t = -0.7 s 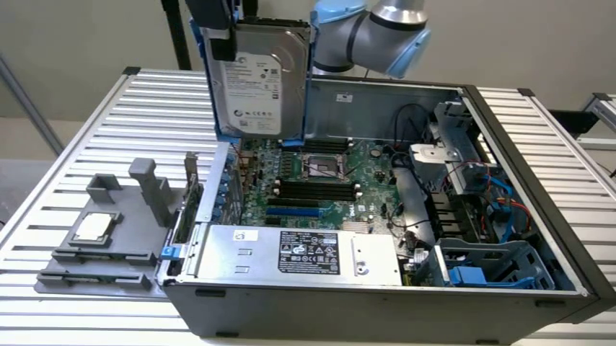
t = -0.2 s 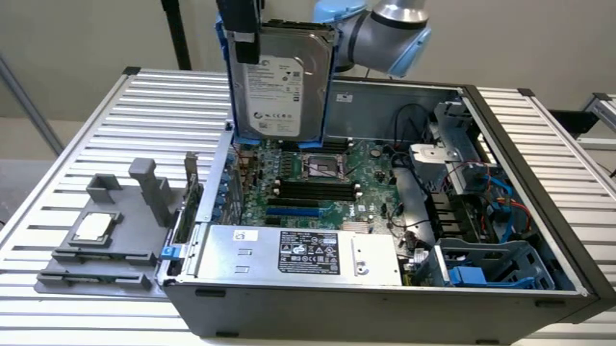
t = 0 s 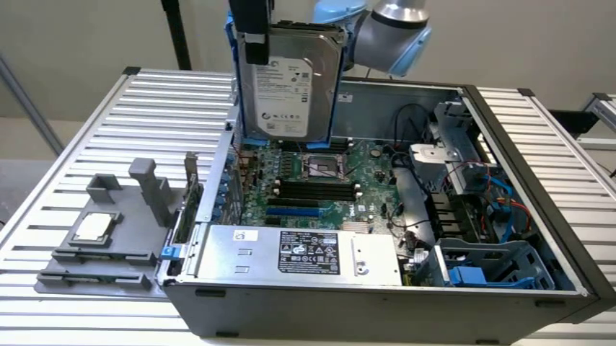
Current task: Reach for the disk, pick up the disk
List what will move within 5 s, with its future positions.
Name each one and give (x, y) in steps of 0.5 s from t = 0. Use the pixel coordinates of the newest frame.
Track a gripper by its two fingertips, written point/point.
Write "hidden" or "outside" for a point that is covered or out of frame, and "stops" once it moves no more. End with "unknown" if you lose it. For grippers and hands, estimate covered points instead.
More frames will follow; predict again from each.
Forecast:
hard drive in blue caddy: (291, 86) (312, 87) (333, 89) (354, 92) (374, 94) (393, 97) (408, 99) (422, 101) (437, 106) (455, 113) (476, 120)
gripper: (262, 47)/(260, 60) (284, 50)/(283, 62) (305, 52)/(305, 64) (327, 54)/(328, 67) (349, 56)/(351, 69) (368, 58)/(371, 70) (383, 61)/(387, 74) (395, 64)/(399, 77) (409, 67)/(414, 82) (426, 73)/(432, 89) (448, 81)/(455, 97)

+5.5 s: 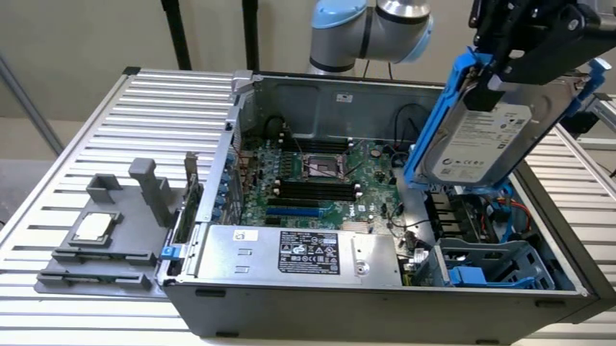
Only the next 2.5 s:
hard drive in blue caddy: (499, 129) (518, 138) (537, 147) (551, 158) (564, 169) (575, 180)
gripper: (470, 88)/(479, 105) (493, 96)/(503, 114) (514, 106)/(526, 124) (534, 116)/(547, 136) (549, 126)/(564, 148) (565, 138)/(581, 160)

